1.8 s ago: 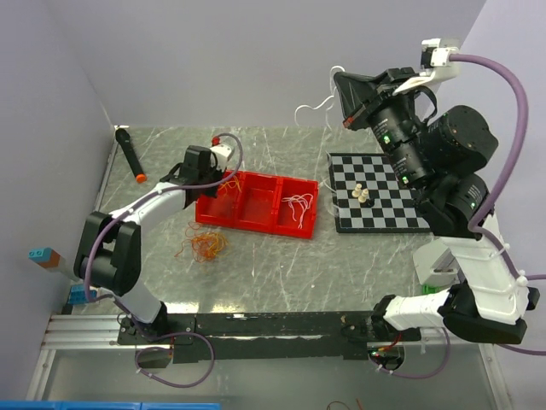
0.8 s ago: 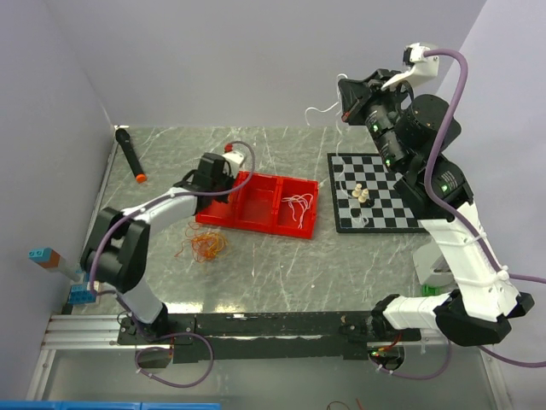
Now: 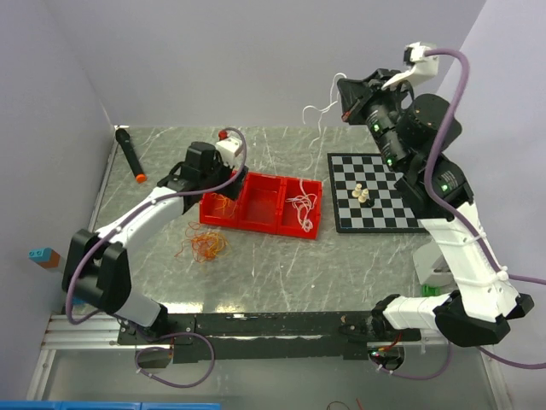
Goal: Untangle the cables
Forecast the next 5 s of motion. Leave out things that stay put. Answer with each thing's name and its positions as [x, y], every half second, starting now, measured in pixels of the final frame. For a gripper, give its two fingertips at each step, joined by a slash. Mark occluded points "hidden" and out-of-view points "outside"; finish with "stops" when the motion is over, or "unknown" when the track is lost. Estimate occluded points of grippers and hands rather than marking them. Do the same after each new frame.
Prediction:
white cable: [313, 154] [310, 169] [307, 167] [305, 151] [303, 177] [302, 197] [304, 193] [297, 201] [292, 204] [297, 204] [300, 204]
robot's left gripper: [219, 174]/[242, 187] [203, 178]/[225, 193] [196, 209]/[213, 228] [199, 219]/[211, 234] stops
robot's right gripper: [341, 79]/[341, 79] [335, 90]/[335, 90] [329, 72]/[329, 72] [330, 72]/[330, 72] [321, 153]/[321, 153] [311, 162]/[311, 162] [319, 147]/[319, 147] [296, 184]/[296, 184] [280, 191]/[280, 191] [301, 183]/[301, 183] [310, 180]/[310, 180]

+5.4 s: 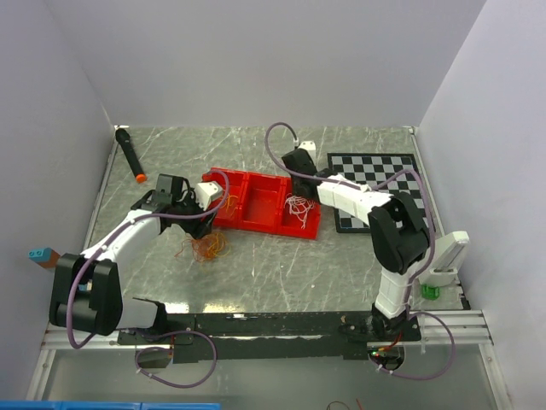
yellow cable: [209, 245] [209, 245] [209, 245] [213, 248] [229, 260] [248, 272] stops
long orange cable: [204, 245] [204, 245] [204, 245] [209, 247] [226, 255] [244, 265] [246, 266] [247, 266] [248, 266] [244, 267] [240, 267]
short orange cable: [203, 244] [203, 244] [203, 244] [208, 246] [225, 254] [243, 263] [245, 265] [247, 265] [247, 265] [243, 266] [239, 266]
robot's left gripper: [201, 220]/[212, 232] [199, 219]/[212, 234] [205, 225]/[213, 234] [212, 232]/[212, 232] [237, 244]/[237, 244] [237, 235]/[241, 250] [231, 253]/[236, 267] [239, 261]/[241, 273] [238, 257]/[239, 274] [244, 261]/[244, 264] [239, 258]/[239, 258]
robot's right gripper: [303, 188]/[303, 188] [294, 192]/[308, 191] [279, 194]/[297, 192] [253, 244]/[268, 237] [253, 238]/[268, 230] [270, 249]/[284, 242] [270, 259]/[283, 252] [277, 272]/[288, 264] [276, 289]/[287, 276] [270, 296]/[280, 282] [245, 293]/[253, 279]

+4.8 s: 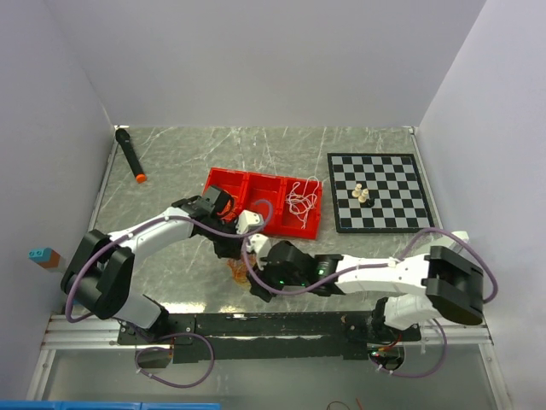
yellow cable: [246, 273] [244, 273] [245, 266] [250, 254] [292, 214] [381, 185] [306, 175] [243, 179] [221, 189] [224, 193] [224, 195]
long orange cable: [241, 267] [238, 267] [232, 259] [224, 250] [204, 242] [196, 250] [201, 244] [204, 245] stops
short orange cable: [240, 266] [236, 266] [230, 257] [221, 249] [200, 243] [193, 250] [197, 244] [200, 244] stops
robot's left gripper: [241, 258]/[241, 258] [238, 258]/[238, 258] [235, 256]/[235, 256] [211, 239]/[211, 239] [190, 238]/[190, 238] [179, 248]/[179, 248] [191, 222]/[191, 222] [193, 234]/[193, 234] [193, 235]/[193, 235] [194, 234]/[194, 234] [196, 231]/[196, 231]
robot's right gripper: [251, 292]/[260, 278] [243, 298]/[250, 285] [248, 288]/[248, 288] [269, 264]/[269, 264] [329, 212]/[329, 212] [387, 185]/[387, 185] [311, 180]/[311, 180] [239, 161]/[239, 161] [213, 169]/[213, 169] [220, 183]/[220, 183] [228, 202]/[244, 195]

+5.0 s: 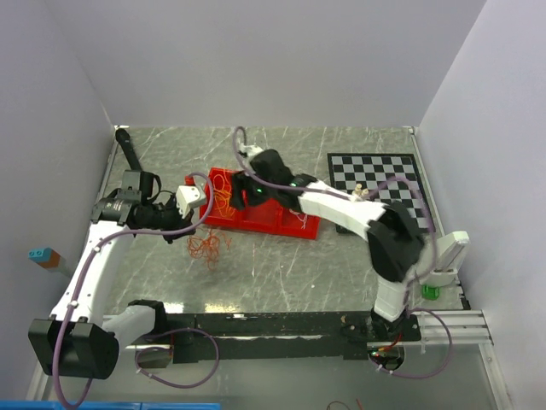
long orange cable: [207, 247] [207, 247] [207, 245] [206, 244] [205, 244] [210, 244] [245, 242] [297, 221] [338, 209] [402, 218] [421, 239]
short orange cable: [203, 245] [203, 245] [202, 242] [201, 242] [201, 242] [202, 242] [210, 236] [191, 207] [172, 192] [137, 197] [126, 191]
robot's left gripper: [196, 231]/[196, 231] [195, 231]/[195, 231] [199, 225]/[199, 225] [197, 227]/[197, 227] [197, 227]/[197, 227] [197, 226]/[197, 226] [190, 215]/[190, 215] [173, 173]/[173, 173] [121, 173]/[121, 173] [108, 182]/[108, 182] [119, 185]/[119, 185]
robot's right gripper: [230, 204]/[246, 197] [237, 260]/[250, 251] [209, 264]/[221, 253] [210, 256]/[223, 247] [218, 255]/[229, 248] [228, 254]/[228, 254] [275, 251]/[275, 251] [348, 241]/[348, 241] [414, 219]/[414, 219] [454, 217]/[454, 217] [452, 209]/[452, 209]

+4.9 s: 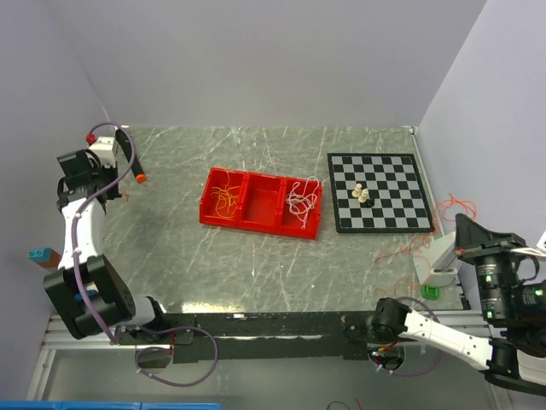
long orange cable: [425, 241] [389, 227] [369, 225] [357, 226] [358, 226] [358, 226] [358, 226] [356, 226] [347, 227] stops
short orange cable: [122, 194] [166, 163] [203, 158] [242, 160] [257, 161] [264, 186] [264, 202] [263, 209] stops
robot's left gripper: [116, 186]/[116, 186] [143, 151]/[143, 151] [177, 142]/[177, 142] [230, 152]/[230, 152] [247, 152]/[247, 152] [255, 175]/[255, 175] [259, 194]/[259, 194] [254, 190]/[269, 210] [288, 193]/[296, 219] [319, 214]/[322, 236] [332, 213]/[332, 229]
robot's right gripper: [457, 211]/[457, 211] [408, 194]/[408, 194] [375, 193]/[375, 193] [373, 195]/[373, 195] [378, 196]/[378, 196] [377, 197]/[377, 197] [378, 198]/[378, 198] [373, 197]/[373, 197] [356, 196]/[356, 196] [355, 193]/[355, 193] [356, 189]/[356, 189]

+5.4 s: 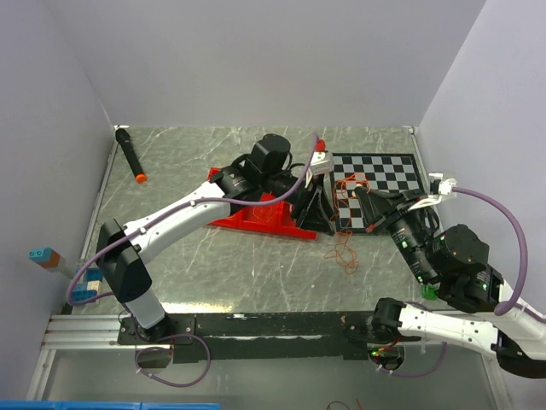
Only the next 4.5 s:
long orange cable: [345, 224] [327, 228] [296, 238] [283, 233] [272, 225] [263, 231] [258, 234] [255, 229] [258, 235] [259, 229]
robot's left gripper: [336, 222]/[335, 234] [327, 218]/[327, 218] [290, 206]/[290, 206] [285, 208]/[285, 208] [274, 184]/[274, 184] [267, 185]/[267, 185] [262, 182]/[262, 182] [231, 117]/[231, 117] [271, 141]/[271, 141] [275, 118]/[275, 118]
robot's right gripper: [352, 186]/[352, 186] [354, 186]/[354, 186] [346, 205]/[364, 204] [304, 236]/[327, 231] [281, 243]/[303, 233] [283, 236]/[303, 223] [273, 243]/[289, 229] [277, 248]/[296, 235] [294, 243]/[312, 233] [299, 244]/[316, 235]

